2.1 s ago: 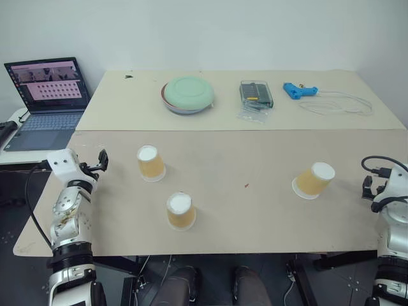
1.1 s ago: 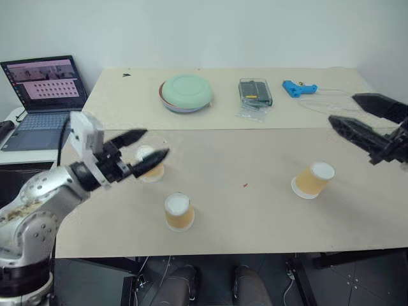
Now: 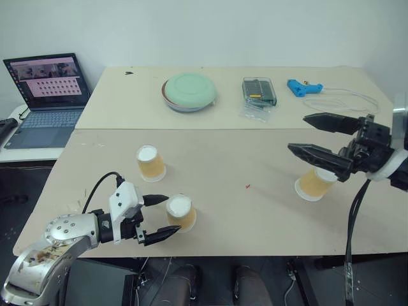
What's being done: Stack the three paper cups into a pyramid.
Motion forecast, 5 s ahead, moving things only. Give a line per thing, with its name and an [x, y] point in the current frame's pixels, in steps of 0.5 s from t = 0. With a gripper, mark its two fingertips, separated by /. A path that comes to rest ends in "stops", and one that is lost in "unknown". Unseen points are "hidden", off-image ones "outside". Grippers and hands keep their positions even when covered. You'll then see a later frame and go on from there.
yellow paper cup: [181, 212] [181, 211] [182, 208] [182, 203] [202, 188] [236, 176] [248, 174] [244, 174] [242, 177] [245, 178] [245, 178]
yellow paper cup: [152, 163] [152, 163] [152, 163] [152, 163] [161, 158] [171, 153] [170, 153] [167, 153] [165, 154] [168, 153] [166, 149]
left gripper: [181, 226]/[169, 198] [186, 219]/[174, 192] [188, 214]/[177, 189] [190, 207]/[180, 188] [211, 191]/[201, 175] [246, 179]/[236, 163] [258, 175]/[248, 157] [248, 149]/[233, 125] [216, 101]/[187, 83] [175, 151]/[150, 149] [175, 155]/[149, 152]
right gripper: [288, 145]/[303, 119] [278, 176]/[286, 149] [270, 195]/[275, 167] [269, 193]/[274, 166] [271, 188]/[279, 162] [275, 183]/[287, 157] [277, 180]/[290, 155] [275, 177]/[287, 152] [270, 174]/[282, 151] [264, 177]/[275, 153] [264, 177]/[275, 153]

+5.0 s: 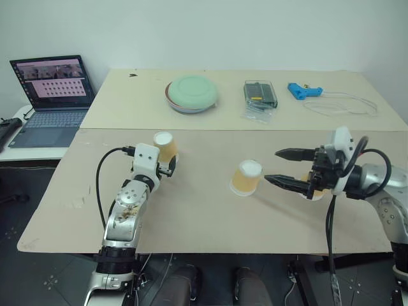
yellow paper cup: [166, 149] [166, 149] [165, 150] [185, 108] [206, 142] [207, 170] [212, 176] [218, 175] stops
left gripper: [175, 155]/[149, 152] [179, 141]/[154, 138] [175, 138]/[155, 137] [199, 97]/[176, 87] [220, 136]/[206, 122] [222, 170]/[212, 153] [227, 179]/[218, 161] [233, 180]/[223, 158] [227, 180]/[219, 156] [219, 173]/[214, 148] [211, 164]/[209, 137]
right gripper: [264, 177]/[275, 153] [264, 175]/[275, 152] [265, 174]/[277, 151] [266, 171]/[279, 149] [269, 169]/[284, 148] [273, 169]/[289, 148] [275, 167]/[293, 146] [277, 167]/[295, 147] [277, 167]/[294, 147] [295, 179]/[316, 161] [326, 199]/[353, 186]

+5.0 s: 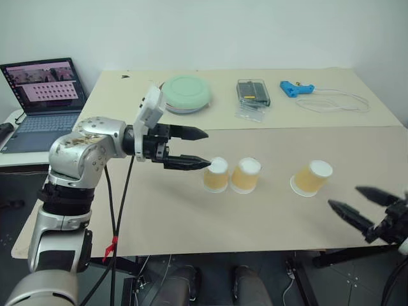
yellow paper cup: [312, 178] [309, 174] [308, 168] [307, 167] [307, 162] [286, 130] [255, 112] [239, 136] [230, 149] stops
left gripper: [211, 164]/[208, 136] [207, 168]/[203, 142] [201, 171]/[195, 145] [206, 171]/[198, 144] [208, 171]/[199, 144] [208, 173]/[198, 146] [206, 175]/[195, 150] [202, 178]/[191, 152] [200, 180]/[188, 154] stops
right gripper: [328, 201]/[356, 187] [311, 183]/[339, 178] [303, 168]/[330, 163] [295, 159]/[320, 153] [294, 151]/[316, 145] [272, 123]/[289, 110] [239, 112]/[248, 90] [225, 139]/[228, 119] [218, 155]/[219, 134] [218, 157]/[224, 128] [220, 146]/[224, 116]

